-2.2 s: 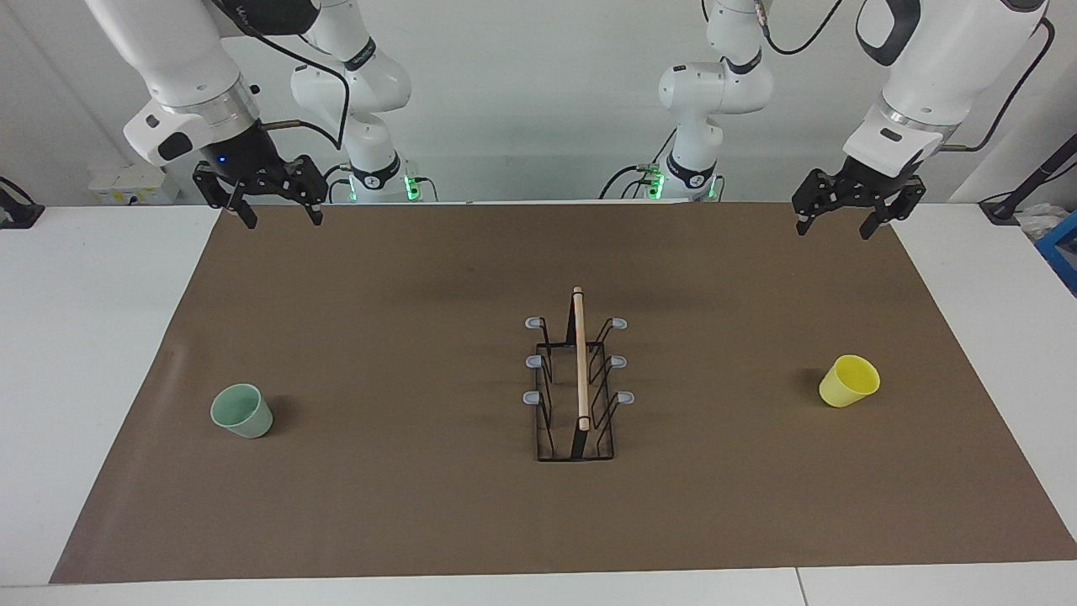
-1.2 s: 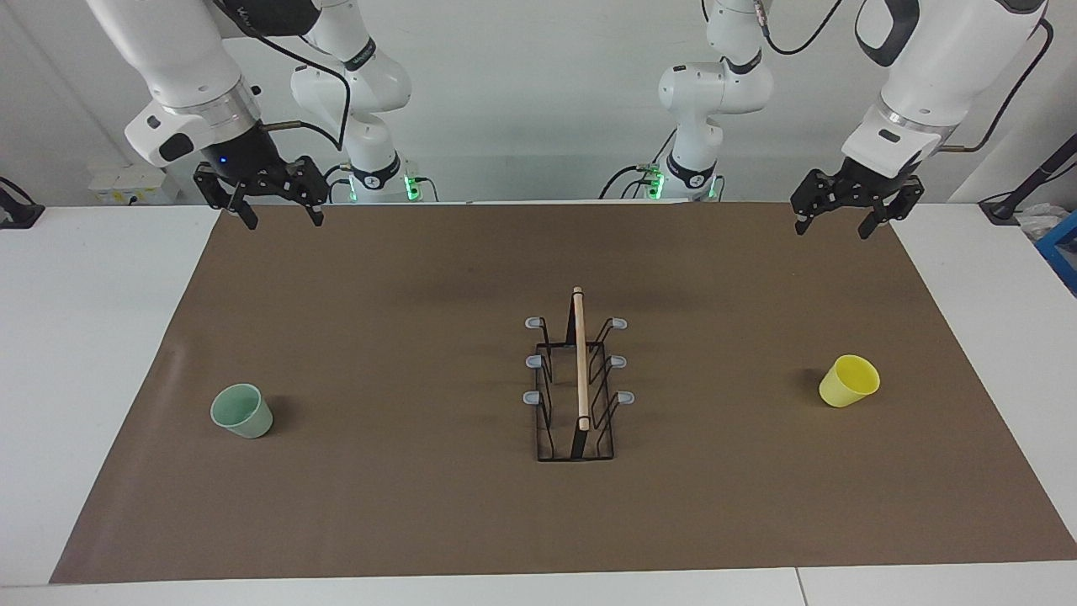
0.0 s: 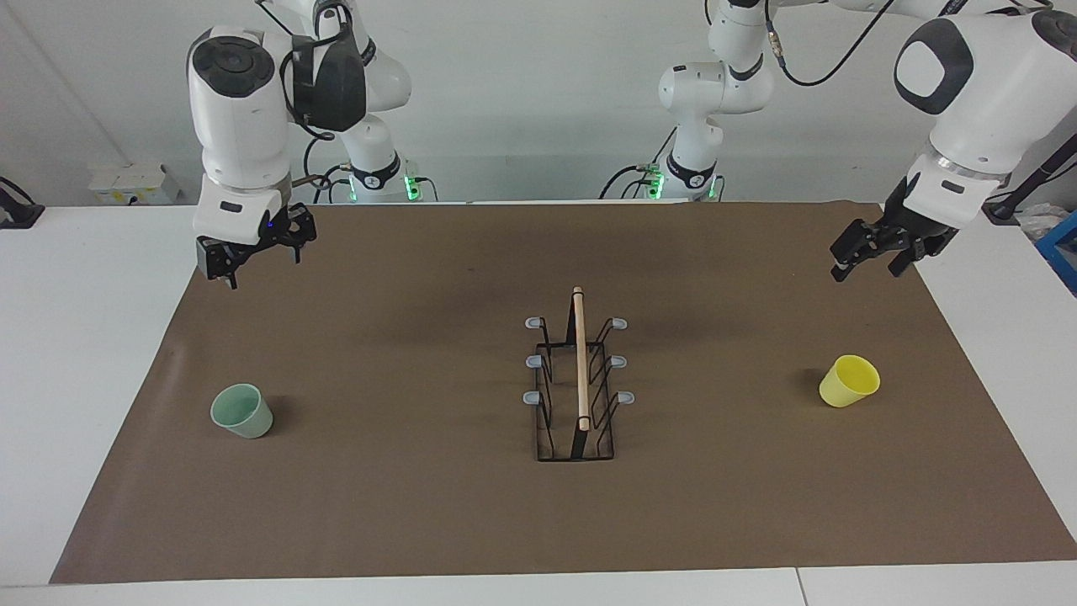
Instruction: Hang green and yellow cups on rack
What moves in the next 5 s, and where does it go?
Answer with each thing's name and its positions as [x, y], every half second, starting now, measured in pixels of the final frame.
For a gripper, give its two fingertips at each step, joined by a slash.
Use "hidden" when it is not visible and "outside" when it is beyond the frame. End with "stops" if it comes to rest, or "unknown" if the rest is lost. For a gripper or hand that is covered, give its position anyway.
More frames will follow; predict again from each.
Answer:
robot's left gripper: [839, 274]/[893, 269] [862, 295]/[905, 284] [893, 340]/[909, 312] [920, 379]/[914, 341] [924, 404]/[900, 362] [893, 406]/[862, 366] [872, 392]/[838, 355] [863, 399]/[825, 365] [860, 401]/[821, 367] [850, 405]/[811, 370] [846, 403]/[818, 379]
robot's right gripper: [235, 281]/[293, 259] [226, 286]/[272, 256] [218, 293]/[239, 250] [255, 335]/[258, 291] [279, 373]/[269, 330] [280, 393]/[266, 351] [298, 409]/[277, 370] [292, 408]/[272, 370] [260, 409]/[244, 373] [260, 410]/[243, 374] [264, 417]/[241, 384]

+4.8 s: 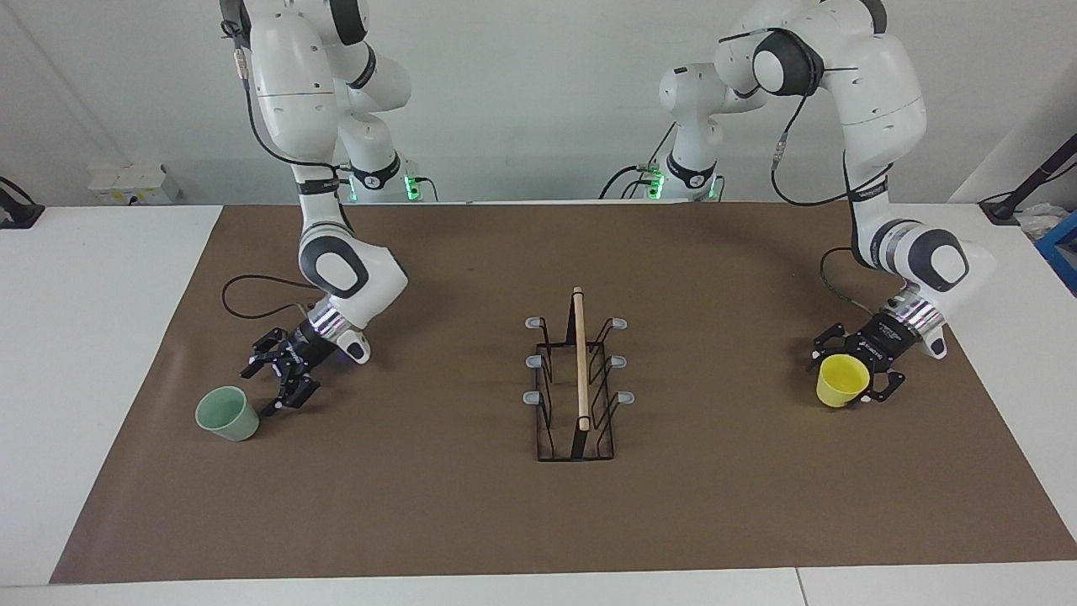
green cup: [227, 414] [227, 414] [221, 413] [220, 412] [217, 413] [219, 415] [219, 417] [215, 417] [222, 413] [233, 402] [263, 398]
yellow cup: [841, 380] [868, 385] [876, 382] [852, 347] [809, 317] [756, 314] [720, 324] [712, 326] [680, 324] [649, 326] [630, 323]
robot's left gripper: [849, 404]/[812, 372] [874, 411]/[842, 387] [889, 407]/[858, 382] [851, 373]/[838, 349] [813, 336]/[816, 317] [757, 330]/[775, 317] [711, 345]/[732, 342] [707, 341]/[726, 346] [668, 337]/[687, 343] [638, 339]/[660, 345] [621, 337]/[643, 343]
robot's right gripper: [266, 414]/[244, 380] [254, 418]/[232, 386] [242, 420]/[219, 389] [243, 422]/[217, 392] [232, 425]/[204, 396] [232, 427]/[205, 399] [234, 429]/[205, 401] [228, 430]/[207, 410] [238, 431]/[220, 410] [241, 417]/[229, 398] [258, 409]/[256, 389]

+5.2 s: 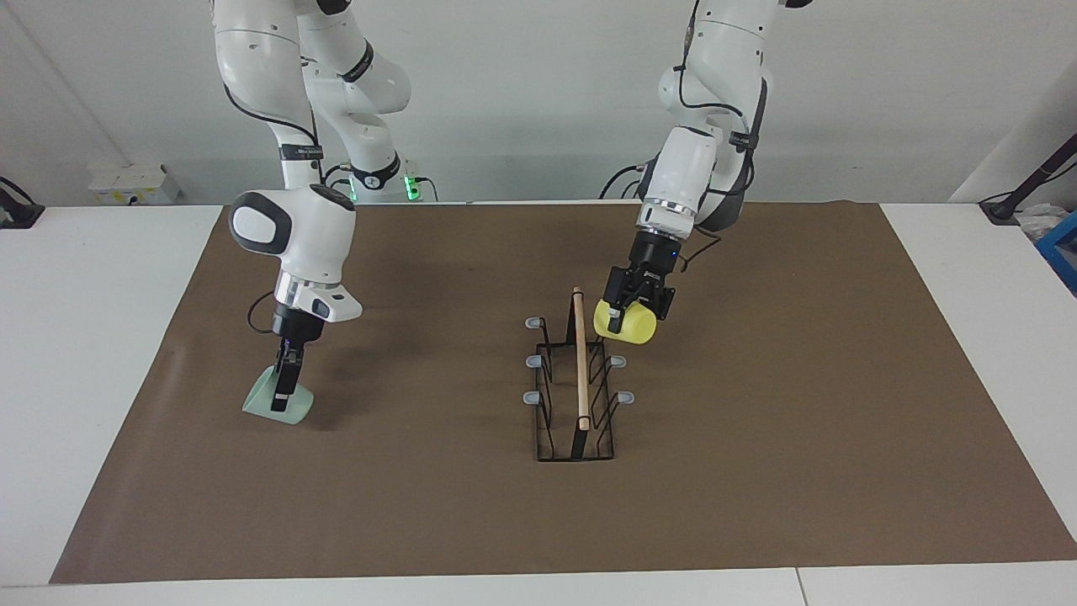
green cup: [278, 397] [308, 380] [353, 341] [347, 316] [344, 292] [358, 284] [377, 277] [402, 271] [437, 267] [480, 274] [499, 290]
yellow cup: [624, 322] [614, 319] [609, 338] stops
robot's left gripper: [616, 335]/[639, 341] [603, 334]/[627, 339] [594, 334]/[630, 336] [628, 331]/[671, 329] [729, 316]/[780, 320] [801, 269]/[860, 272] [823, 236]/[884, 240] stops
robot's right gripper: [275, 409]/[276, 389] [306, 384]/[317, 367] [355, 347]/[375, 324] [329, 327]/[352, 301] [317, 310]/[347, 280] [345, 302]/[374, 268] [366, 300]/[393, 262] [390, 291]/[415, 254] [431, 287]/[456, 252] [477, 293]/[502, 261] [494, 307]/[518, 277]

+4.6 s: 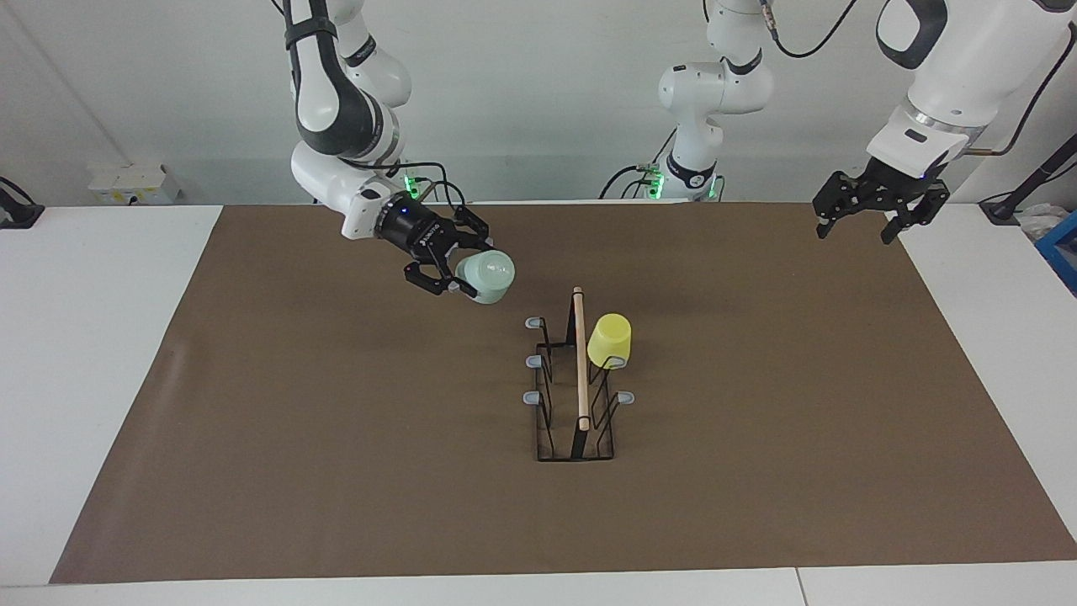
green cup: [486, 276] [502, 293] [516, 300] [527, 307] [531, 314] [542, 322] [542, 331] stops
robot's right gripper: [479, 296]/[503, 266] [494, 308]/[518, 279] [506, 316]/[530, 287] [519, 322]/[543, 293] [528, 330]/[552, 301] [540, 338]/[561, 310] [535, 345]/[558, 315] [528, 347]/[558, 310] [525, 350]/[555, 313] [513, 343]/[547, 309] [515, 328]/[551, 294]

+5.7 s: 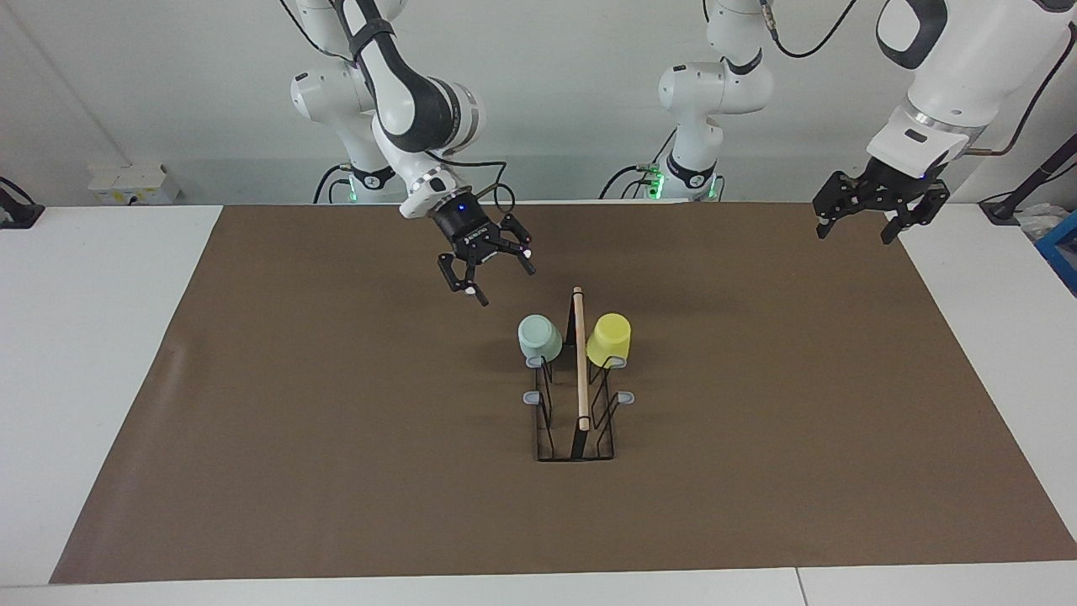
robot's right gripper: [486, 304]/[528, 275] [443, 317]/[481, 297] [398, 335]/[425, 315] [365, 327]/[382, 293] [315, 290]/[346, 246] [288, 241]/[343, 221] [269, 225]/[328, 213] [247, 218]/[306, 211] [248, 240]/[306, 235] [243, 232]/[302, 229] [240, 236]/[301, 234]

